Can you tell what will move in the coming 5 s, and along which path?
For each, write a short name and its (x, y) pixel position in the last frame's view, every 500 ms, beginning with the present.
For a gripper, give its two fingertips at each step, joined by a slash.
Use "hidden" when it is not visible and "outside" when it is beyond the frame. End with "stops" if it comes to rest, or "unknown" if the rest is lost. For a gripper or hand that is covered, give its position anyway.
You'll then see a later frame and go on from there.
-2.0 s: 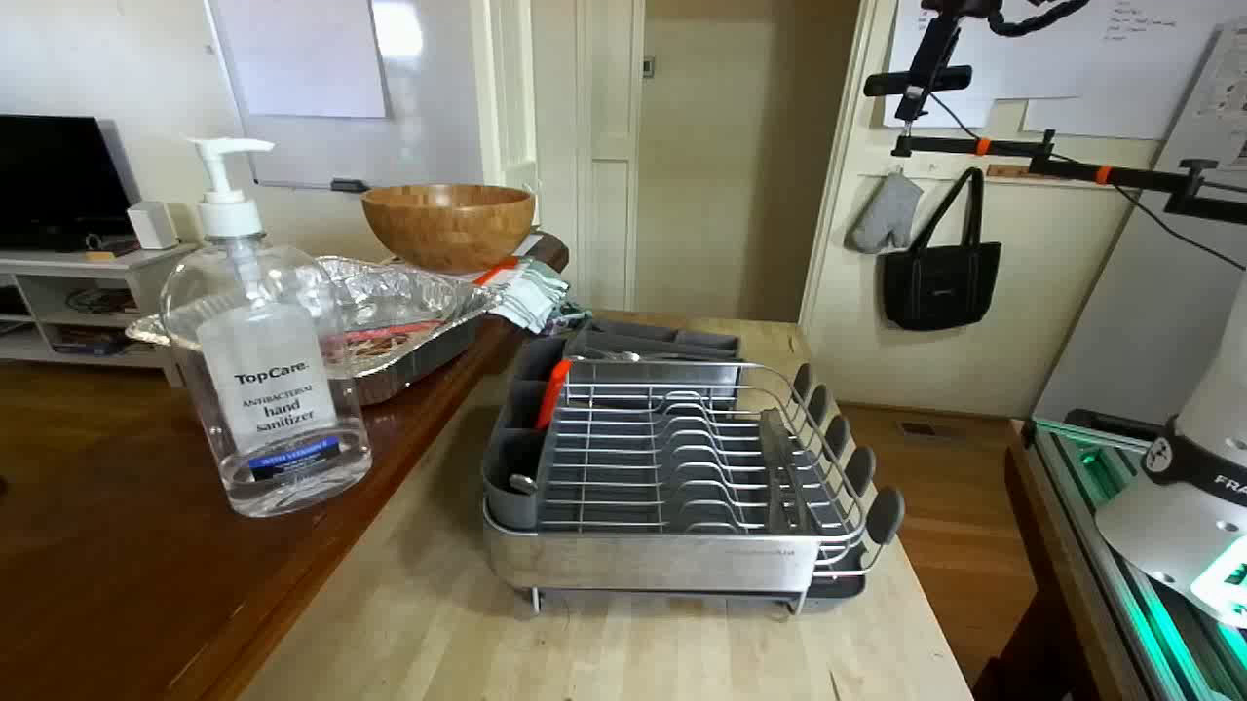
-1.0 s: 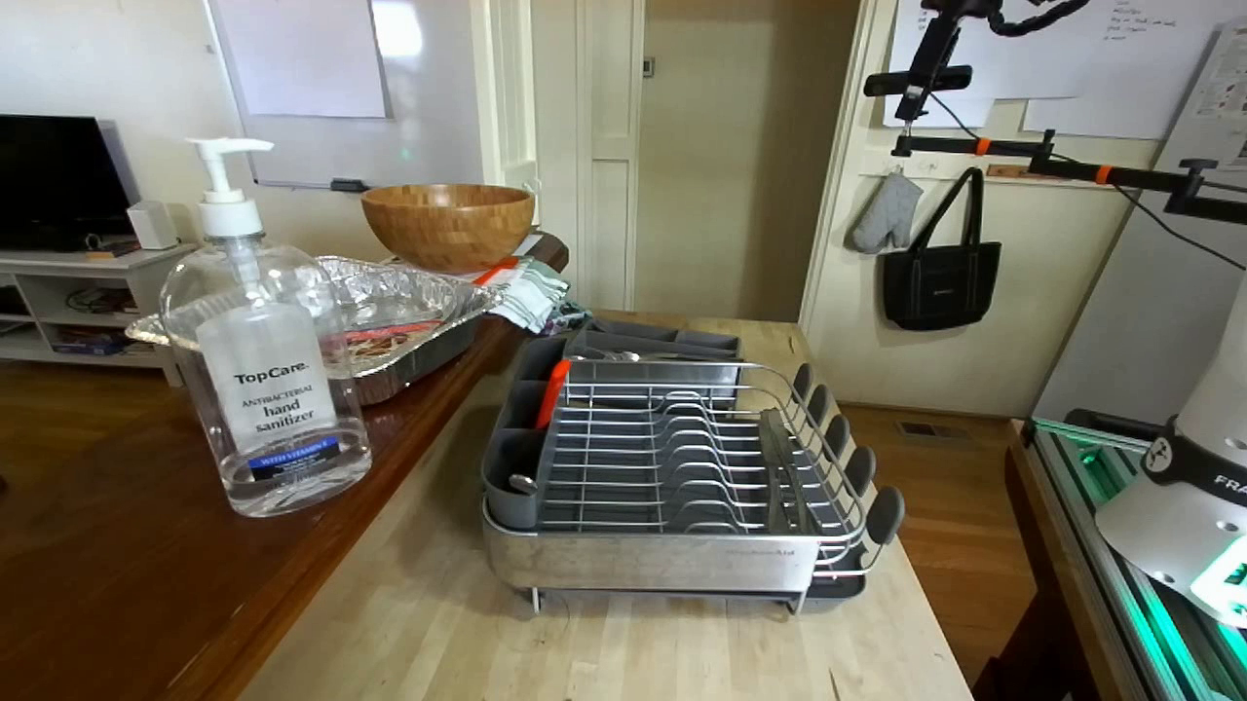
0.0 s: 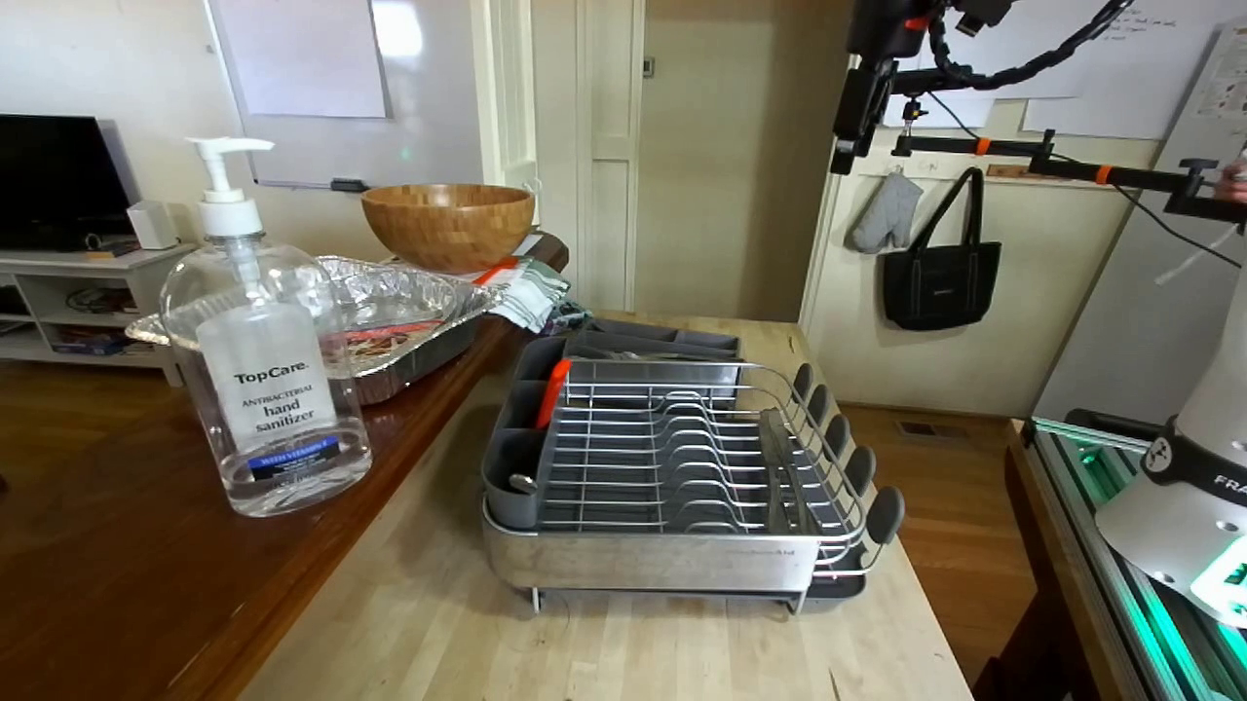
gripper: (856, 156)/(840, 174) (868, 170)/(829, 187) (865, 262)/(801, 288) (846, 356)/(771, 379) (834, 344)/(763, 371) (833, 360)/(769, 389) (818, 385)/(753, 408) (787, 398)/(724, 416) (781, 407)/(715, 428) (783, 421)/(712, 433) (808, 449)/(735, 454)

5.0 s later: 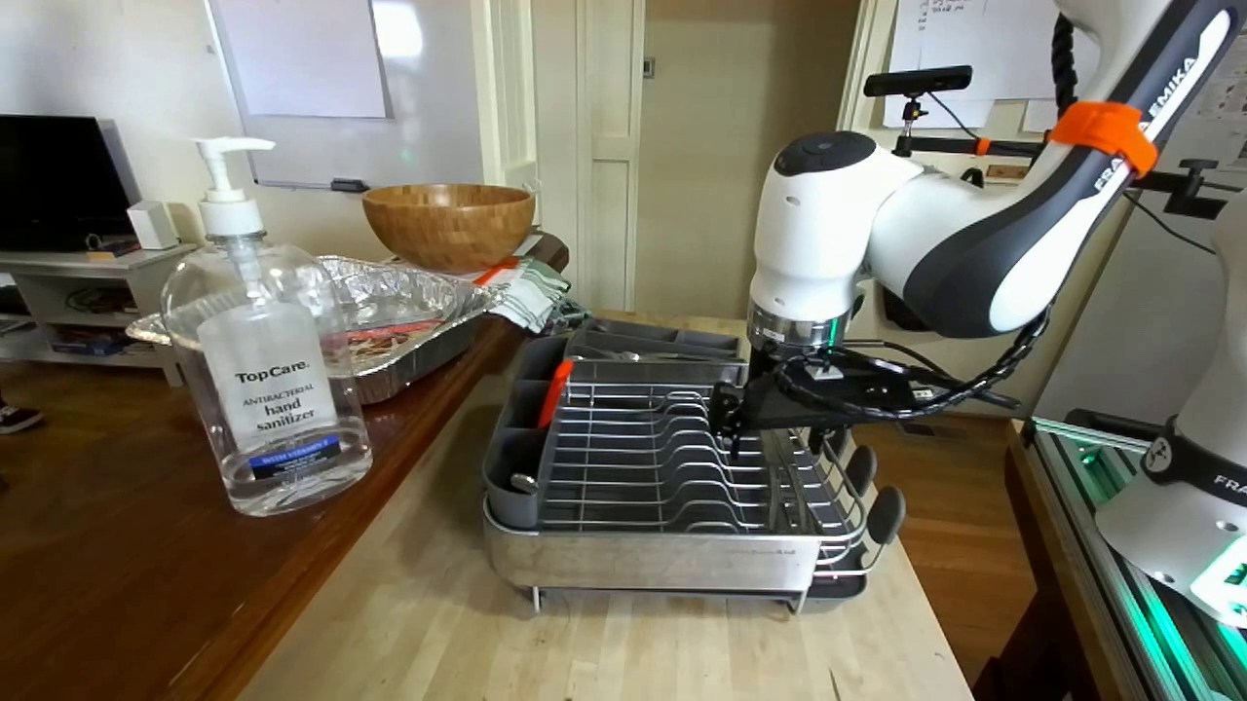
gripper: (808, 449)/(735, 454) (805, 452)/(732, 453) (788, 450)/(716, 451) (776, 473)/(704, 480) (771, 473)/(714, 482) (775, 449)/(708, 462) (816, 439)/(743, 466) (844, 446)/(774, 480) (828, 429)/(755, 456) (815, 403)/(749, 433) (809, 414)/(746, 445)

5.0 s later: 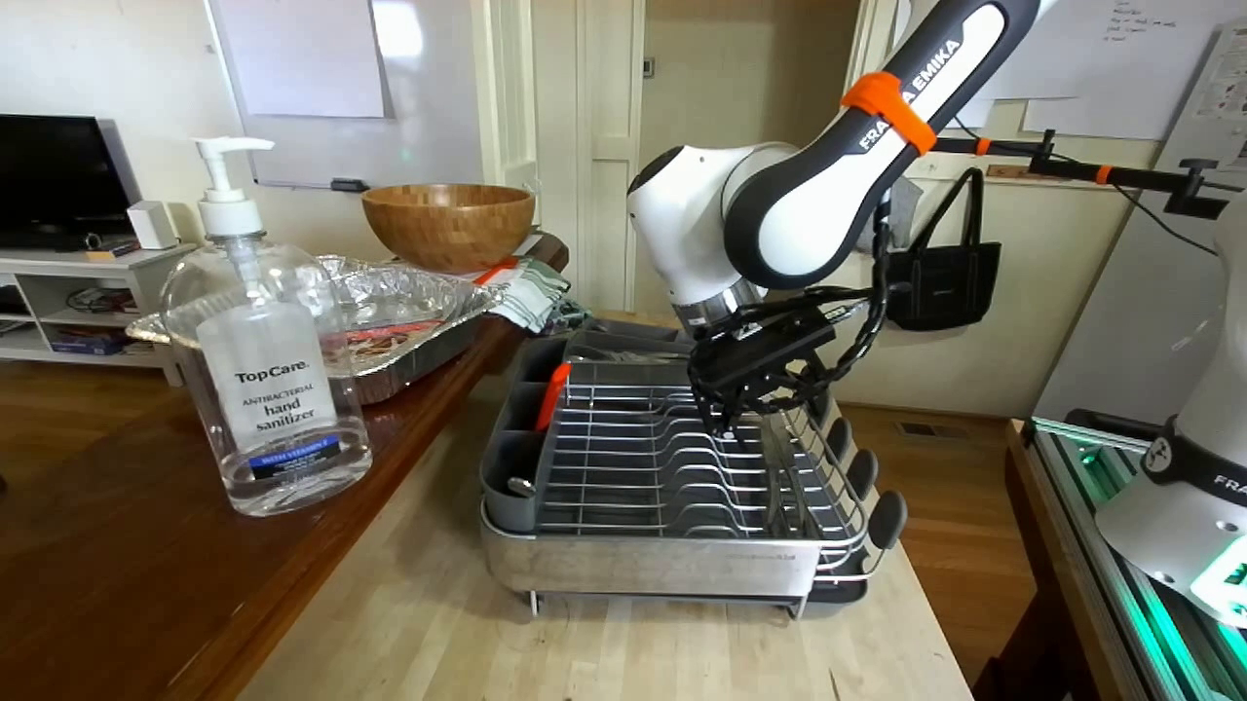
gripper: (809, 414)/(746, 445) (809, 414)/(746, 445) (808, 413)/(745, 445) (785, 408)/(719, 440) (787, 421)/(727, 453) (786, 423)/(729, 452) (792, 442)/(751, 464) (788, 456)/(776, 463) (797, 450)/(763, 468) (793, 456)/(770, 469) (789, 458)/(783, 462)

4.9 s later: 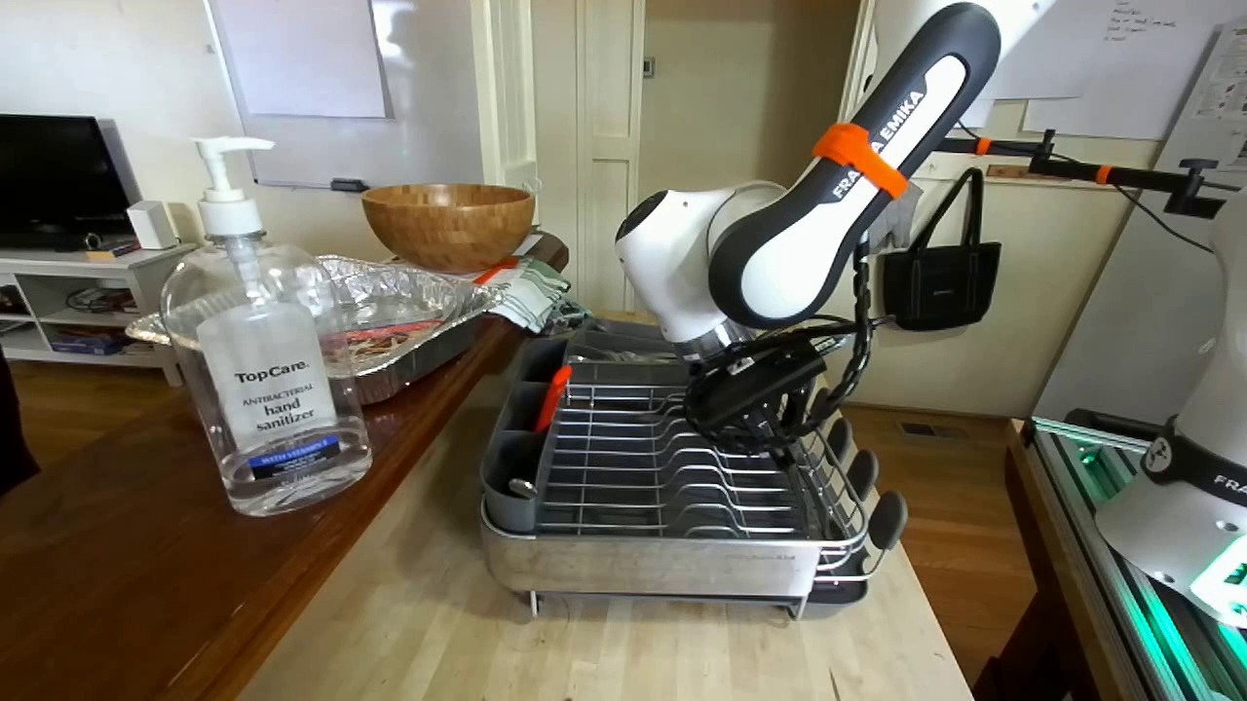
silver table knife: (795, 477) (789, 464) (759, 438) (776, 396) (827, 345) (877, 294) (834, 286) (784, 281) (738, 278) (720, 286) (701, 302)
gripper: (787, 459)/(780, 463) (775, 444)/(773, 445) (739, 412)/(737, 413) (732, 360)/(730, 360) (801, 305)/(800, 306) (855, 291)/(855, 292) (848, 286)/(847, 287) (790, 273)/(789, 274) (727, 275)/(726, 276) (720, 278)/(720, 279) (690, 301)/(690, 301)

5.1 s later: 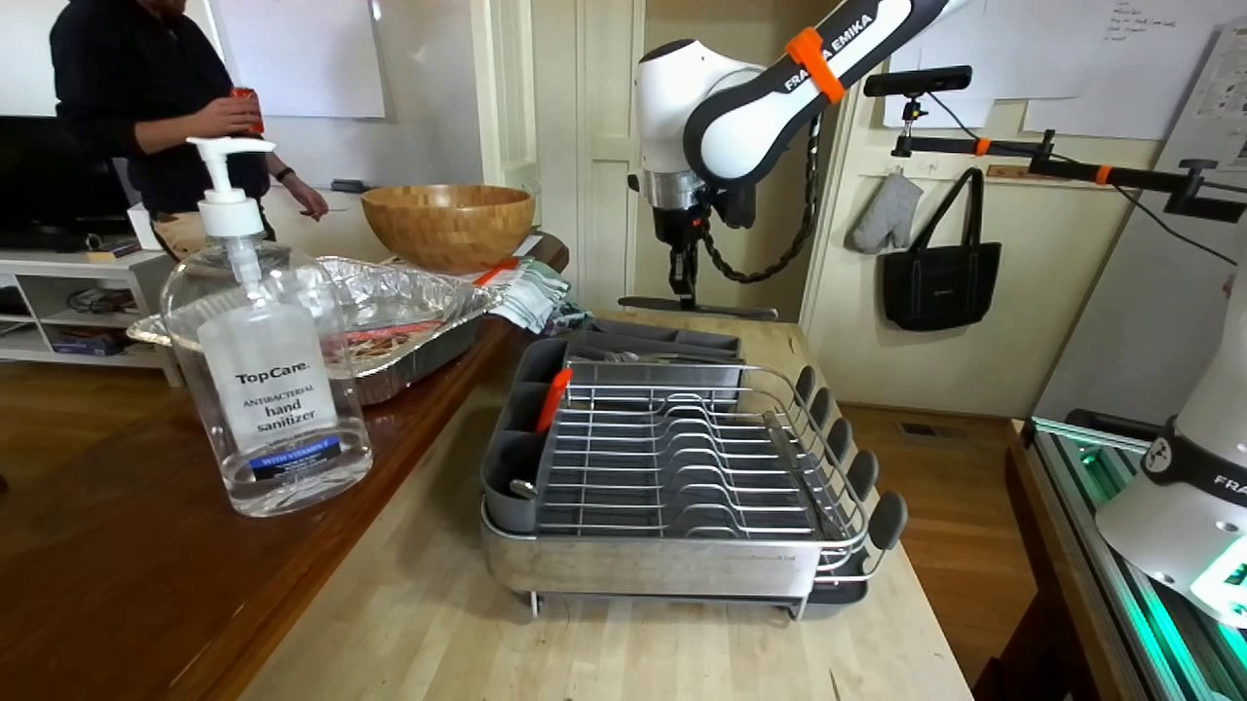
silver table knife: (698, 308) (708, 323) (696, 325) (688, 331) (681, 337) (675, 344) stops
gripper: (689, 305)/(689, 306) (701, 322)/(701, 323) (688, 325)/(688, 326) (682, 337)/(682, 338) (675, 334)/(675, 335) (672, 341)/(672, 344) (668, 322)/(663, 343) (683, 272)/(666, 306) (743, 249)/(731, 287) (741, 237)/(722, 283) (795, 249)/(762, 314)

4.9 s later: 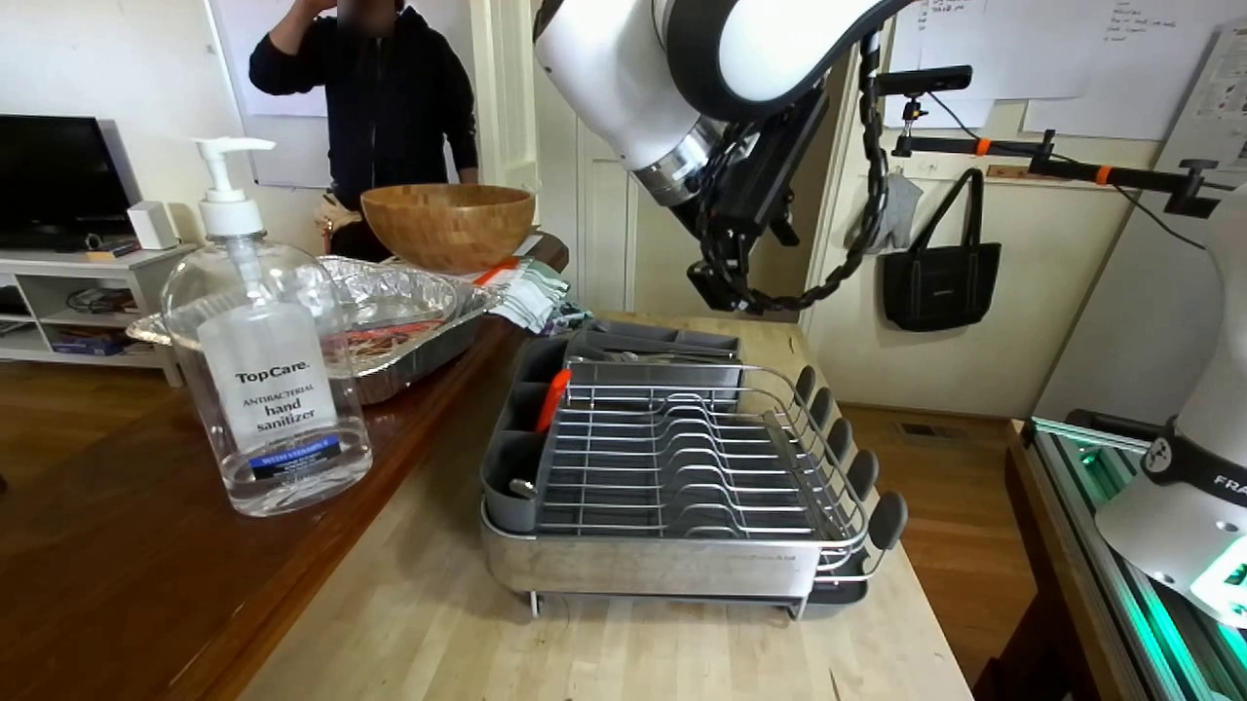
gripper: (787, 244)/(755, 306) (798, 251)/(764, 317) (807, 291)/(767, 355) (835, 326)/(783, 385) (831, 349)/(772, 398) (822, 370)/(757, 410) (817, 394)/(750, 424) (813, 405)/(743, 434) (814, 411)/(745, 440) (812, 421)/(747, 452) (814, 422)/(764, 448)

